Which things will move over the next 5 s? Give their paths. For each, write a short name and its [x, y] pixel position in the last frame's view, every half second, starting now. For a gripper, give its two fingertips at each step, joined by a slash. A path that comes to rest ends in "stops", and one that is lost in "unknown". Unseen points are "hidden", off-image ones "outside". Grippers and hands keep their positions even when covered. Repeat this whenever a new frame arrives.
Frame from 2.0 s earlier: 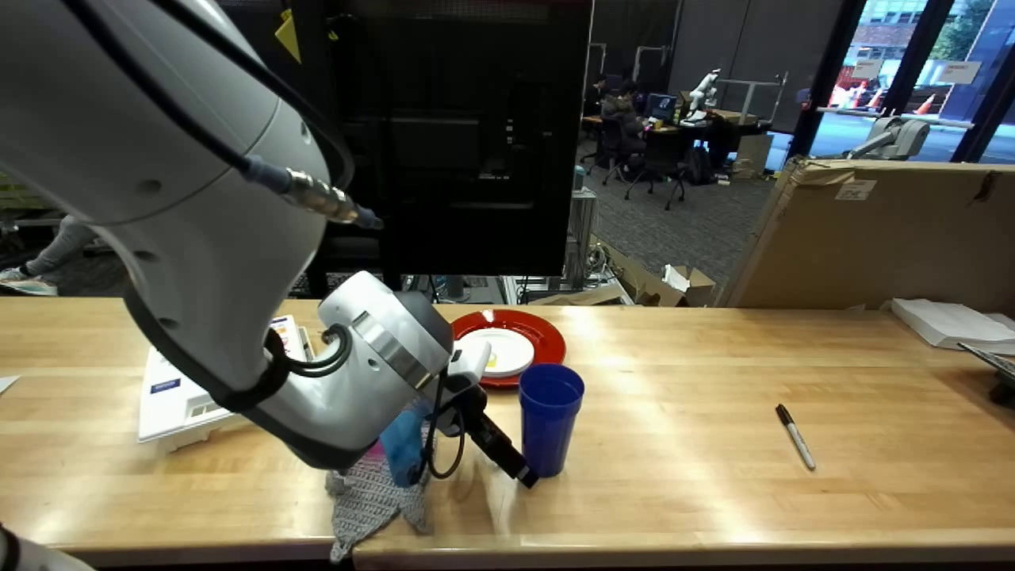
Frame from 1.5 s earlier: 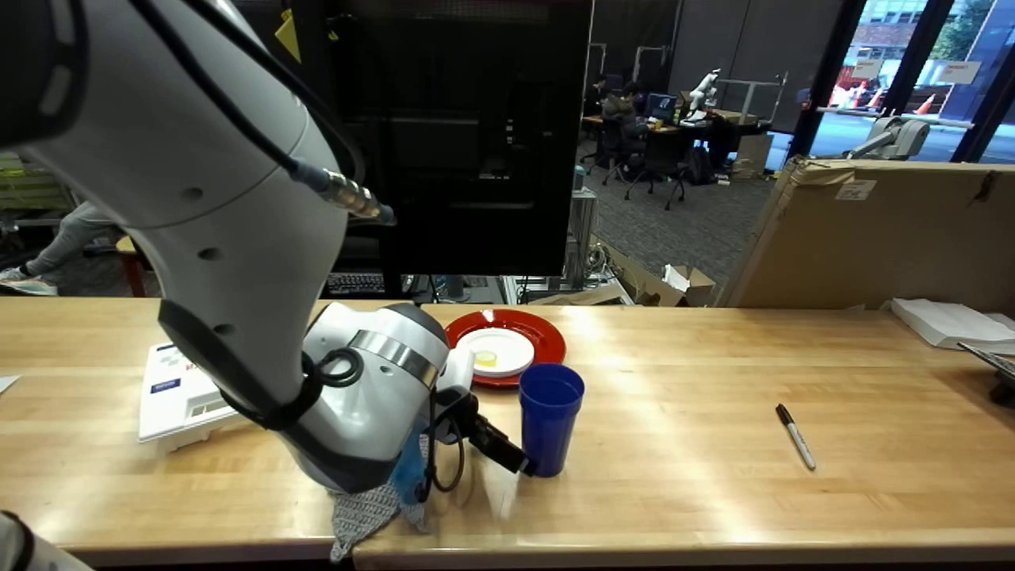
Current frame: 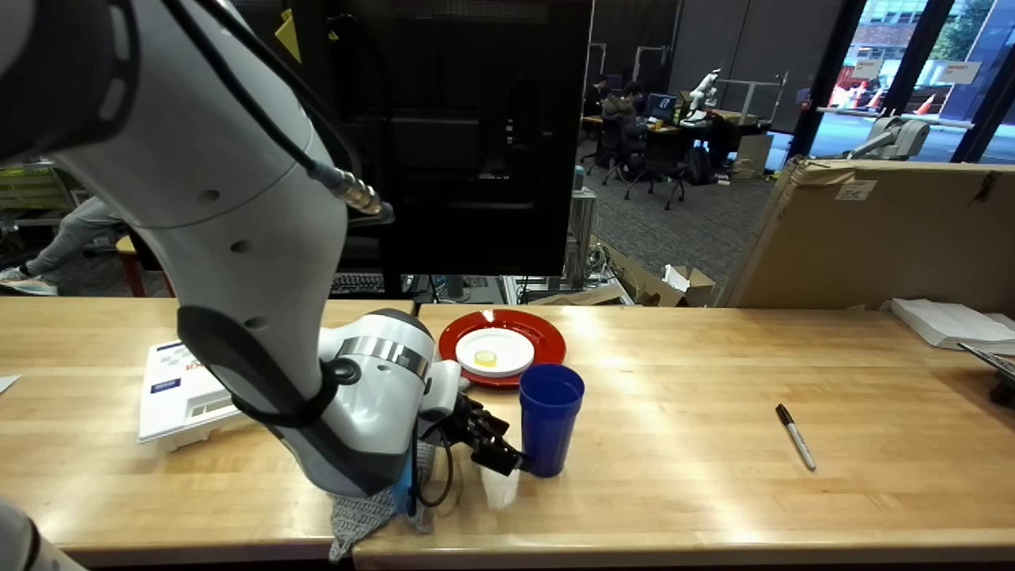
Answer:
blue plastic cup: [549, 419] [549, 415] [549, 411] [547, 405] [542, 408] [534, 407] [513, 401] [506, 398] [511, 397] [515, 397] [519, 396]
gripper: [531, 460]/[507, 429] [545, 458]/[520, 427] [554, 440]/[525, 412] [560, 417]/[525, 390] [555, 421]/[521, 396] [550, 420]/[511, 401] [530, 411]/[486, 401] [526, 411]/[481, 408] [532, 448]/[487, 455] [537, 445]/[487, 454] [549, 420]/[500, 422]

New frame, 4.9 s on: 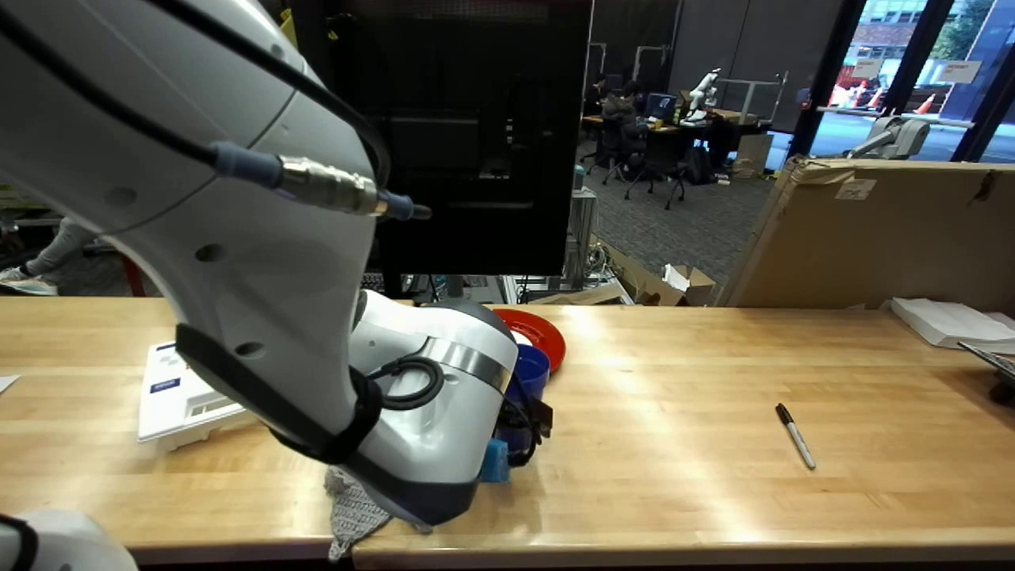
blue plastic cup: [519, 397] [521, 395] [524, 393] [526, 391] [524, 387] [522, 383] [520, 379] stops
gripper: [547, 429]/[497, 432] [553, 417]/[505, 415] [543, 434]/[494, 445] [546, 431]/[501, 463] [561, 429]/[525, 477] [545, 427]/[520, 481] [543, 422]/[523, 478] [557, 379]/[551, 438] [556, 354]/[557, 413] [526, 330]/[534, 385] [486, 311]/[501, 359]

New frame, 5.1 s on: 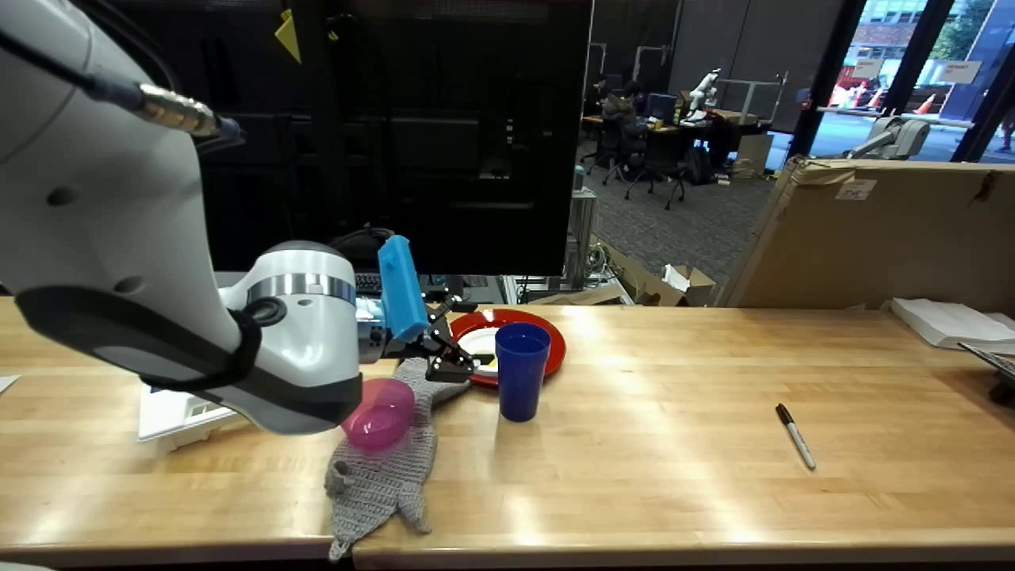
gripper: [475, 308]/[491, 355] [463, 339]/[479, 381] [471, 376]/[487, 416] [465, 386]/[489, 418] [470, 384]/[498, 413] [472, 382]/[500, 411] [473, 364]/[501, 394] [477, 351]/[504, 382] [481, 348]/[510, 379] [486, 328]/[514, 363] [486, 328]/[514, 364]

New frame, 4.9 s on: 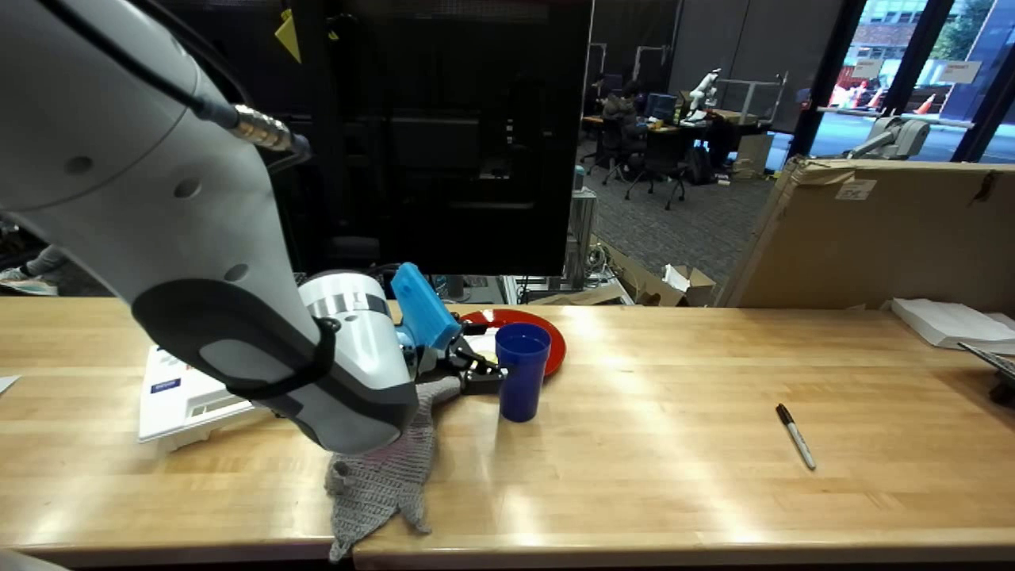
blue plastic cup: [520, 371] [520, 371] [520, 371] [520, 371] [523, 369] [527, 368] [531, 368] [534, 367] [538, 365] stops
gripper: [486, 328]/[514, 364] [486, 328]/[514, 364] [485, 333]/[513, 368] [482, 335]/[511, 367] [478, 337]/[510, 365] [483, 343]/[516, 369] [490, 343]/[523, 370] [498, 348]/[526, 371] [515, 358]/[523, 365] [517, 361]/[522, 365] [502, 365]/[522, 388]

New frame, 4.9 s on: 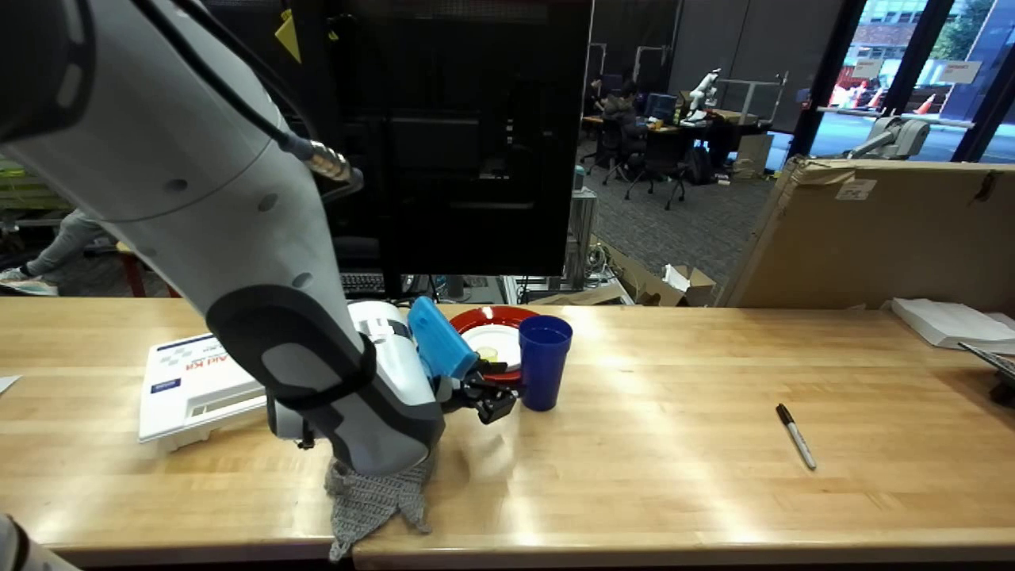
gripper: [505, 366]/[523, 387] [483, 355]/[512, 388] [477, 352]/[508, 382] [483, 345]/[515, 374] [493, 339]/[525, 368] [507, 339]/[539, 369] [511, 347]/[543, 377] [510, 358]/[542, 388] [510, 357]/[542, 386] [510, 354]/[542, 382] [508, 346]/[541, 373]

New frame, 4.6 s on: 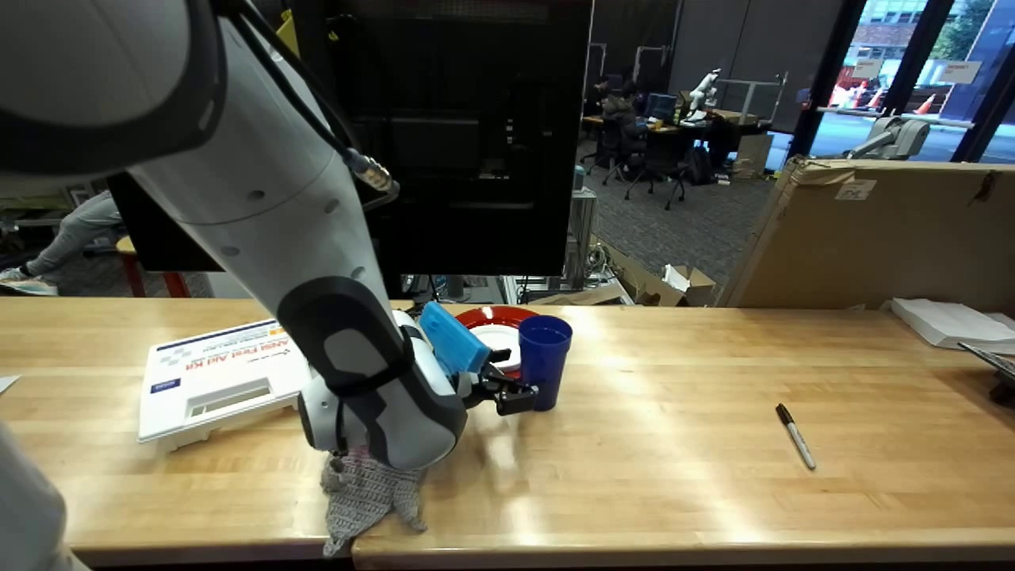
gripper: [510, 353]/[542, 381] [508, 343]/[541, 370] [518, 338]/[552, 365] [531, 342]/[565, 369] [533, 343]/[566, 372] [533, 348]/[566, 376] [528, 361]/[562, 388] [525, 356]/[559, 381] [518, 333]/[552, 356] stops

